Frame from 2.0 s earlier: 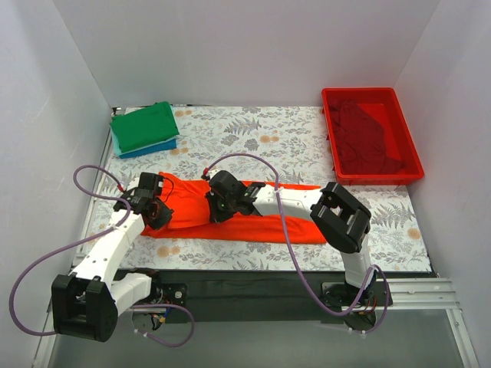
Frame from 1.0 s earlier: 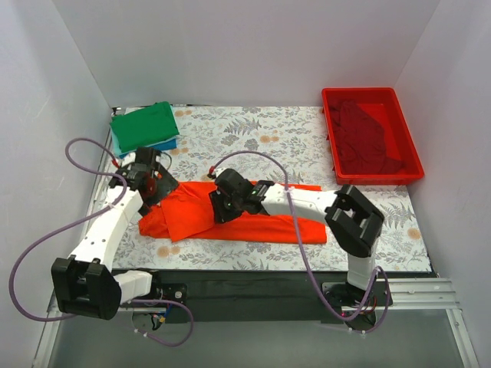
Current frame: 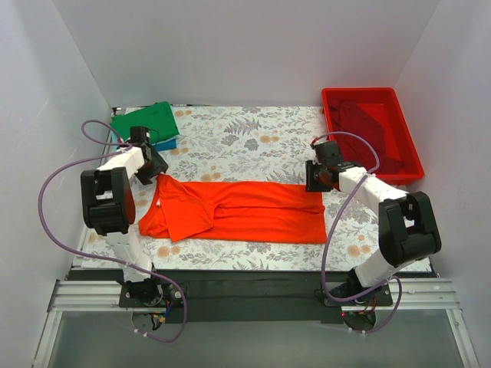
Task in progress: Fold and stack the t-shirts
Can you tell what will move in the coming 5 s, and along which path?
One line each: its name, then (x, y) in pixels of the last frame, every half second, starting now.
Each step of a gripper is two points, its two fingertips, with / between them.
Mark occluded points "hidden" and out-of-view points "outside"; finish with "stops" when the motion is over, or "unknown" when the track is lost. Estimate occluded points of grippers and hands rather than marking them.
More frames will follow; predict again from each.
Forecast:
robot's left gripper: (159, 181)/(162, 170) (161, 175)/(162, 170) (159, 174)/(159, 174) (155, 175)/(155, 175) (152, 177)/(153, 177) (141, 172)/(145, 150) (188, 183)/(198, 165) (195, 210)/(204, 193) (191, 218)/(200, 201) (185, 220)/(194, 202) (181, 221)/(189, 203)
robot's right gripper: (307, 188)/(315, 188) (315, 191)/(323, 191) (315, 190)/(320, 190) (318, 189)/(318, 189) (318, 189)/(318, 189) (307, 183)/(317, 183) (311, 200)/(322, 200) (318, 200)/(329, 201) (310, 201)/(319, 202) (309, 212)/(317, 212) (310, 212)/(318, 212)

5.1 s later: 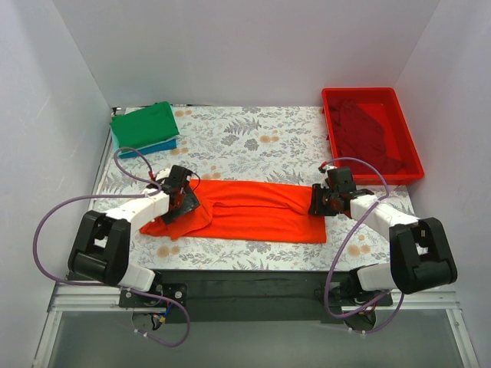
orange t-shirt: (232, 210) (238, 208) (246, 209) (248, 209) (247, 210) (249, 203) (256, 197) (258, 196) (258, 196) (254, 193) (249, 188)
robot's left gripper: (181, 221)/(189, 203) (184, 208)/(195, 192) (196, 197)/(210, 183) (194, 185)/(206, 165) (196, 199)/(206, 179) (203, 180)/(216, 164) (221, 161)/(237, 148) (229, 148)/(244, 133) (227, 167)/(239, 150) (228, 162)/(241, 146) (227, 152)/(242, 138)
robot's right gripper: (310, 211)/(318, 212) (313, 217)/(321, 218) (316, 232)/(324, 234) (312, 214)/(321, 214) (304, 235)/(313, 235) (296, 242)/(304, 242) (285, 253)/(293, 252) (284, 236)/(291, 235) (293, 252)/(297, 251) (282, 255)/(285, 254) (270, 254)/(273, 253)

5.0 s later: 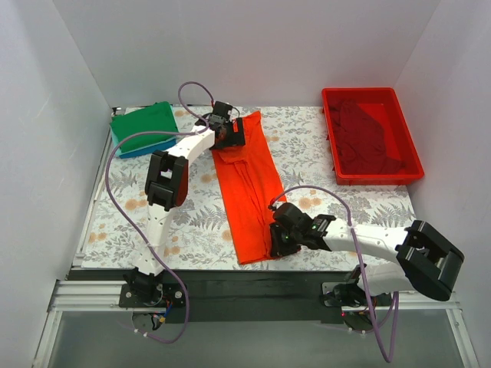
orange t-shirt: (249, 189) (249, 187) (249, 186) (249, 186) (249, 186) (249, 186) (249, 186) (249, 186) (249, 186) (248, 186) (247, 179)
robot's left gripper: (227, 153)/(242, 139) (229, 149)/(245, 135) (228, 140)/(245, 123) (214, 226)/(228, 207) (213, 244)/(227, 223) (220, 255)/(233, 236) (228, 261)/(237, 249) (234, 260)/(239, 253) (241, 256)/(241, 256) (238, 253)/(238, 253) (236, 238)/(236, 238)
robot's right gripper: (271, 254)/(274, 253) (263, 251)/(268, 250) (280, 243)/(291, 240) (291, 242)/(302, 240) (289, 249)/(298, 247) (290, 248)/(295, 248) (291, 248)/(293, 248) (291, 248)/(293, 248) (292, 249)/(292, 249) (291, 245)/(291, 245) (284, 227)/(284, 227)

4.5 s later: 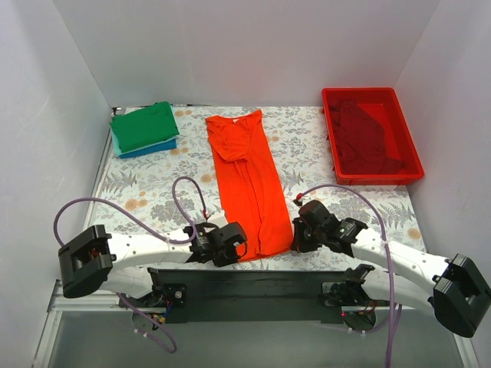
orange t-shirt: (249, 186) (247, 179) (245, 173) (244, 167) (244, 161) stops
robot's left gripper: (238, 256)/(238, 256) (236, 242)/(236, 242) (233, 212)/(233, 212) (225, 191)/(225, 191) (222, 169)/(222, 169) (219, 173)/(222, 159) (213, 180)/(218, 164) (213, 205)/(218, 189) (217, 212)/(223, 196) (221, 212)/(226, 199) (226, 206)/(226, 206)
robot's right gripper: (292, 246)/(292, 246) (286, 230)/(286, 230) (275, 209)/(275, 209) (269, 180)/(269, 180) (268, 161)/(268, 161) (260, 154)/(277, 154) (270, 163)/(286, 162) (274, 194)/(289, 192) (278, 196)/(284, 196) (280, 197)/(281, 197) (280, 197)/(280, 197)

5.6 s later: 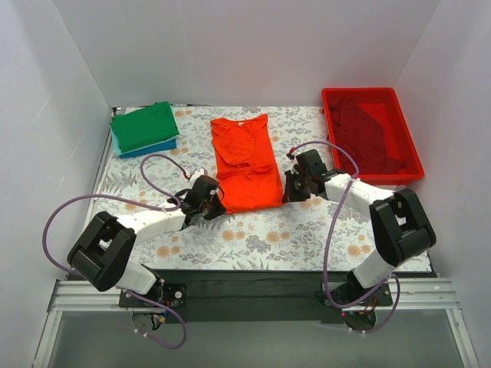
orange t-shirt: (246, 165) (252, 173) (257, 187) (259, 195) (259, 195) (260, 193) (261, 190) (260, 186) stops
robot's left gripper: (227, 207)/(227, 207) (231, 201)/(231, 201) (233, 213)/(233, 213) (236, 228)/(236, 228) (240, 219)/(240, 219) (233, 194)/(233, 194) (229, 180)/(229, 180) (227, 167)/(227, 167) (220, 164)/(223, 141) (218, 193)/(222, 170) (227, 199)/(231, 177)
robot's right gripper: (283, 200)/(283, 200) (289, 200)/(289, 200) (294, 209)/(294, 209) (299, 220)/(299, 220) (299, 204)/(299, 204) (294, 180)/(294, 180) (288, 165)/(288, 165) (287, 159)/(287, 159) (277, 138)/(298, 139) (276, 164)/(285, 163) (268, 185)/(275, 185)

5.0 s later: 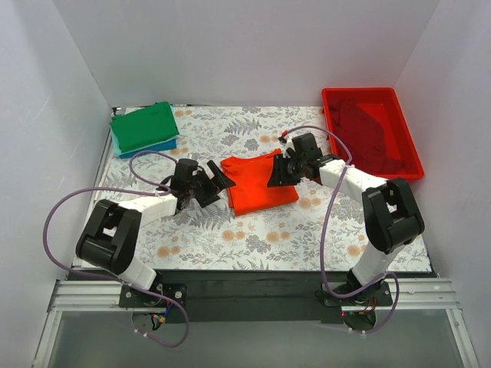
orange t-shirt: (259, 182) (259, 182) (260, 182) (265, 181) (255, 180) (230, 164) (214, 147) (190, 123) (168, 106) (151, 96) (152, 111)
robot's left gripper: (226, 199)/(231, 176) (231, 198)/(235, 176) (240, 192)/(243, 172) (258, 185)/(259, 177) (249, 183)/(250, 181) (215, 158)/(216, 157) (209, 142)/(210, 141) (185, 113)/(186, 112) (164, 98)/(165, 96) (147, 87)/(148, 86) (147, 106)/(148, 104)
robot's right gripper: (268, 184)/(275, 184) (268, 193)/(274, 193) (268, 193)/(274, 193) (267, 193)/(274, 193) (267, 193)/(278, 193) (273, 187)/(286, 186) (275, 194)/(288, 193) (277, 202)/(290, 201) (281, 217)/(294, 216) stops

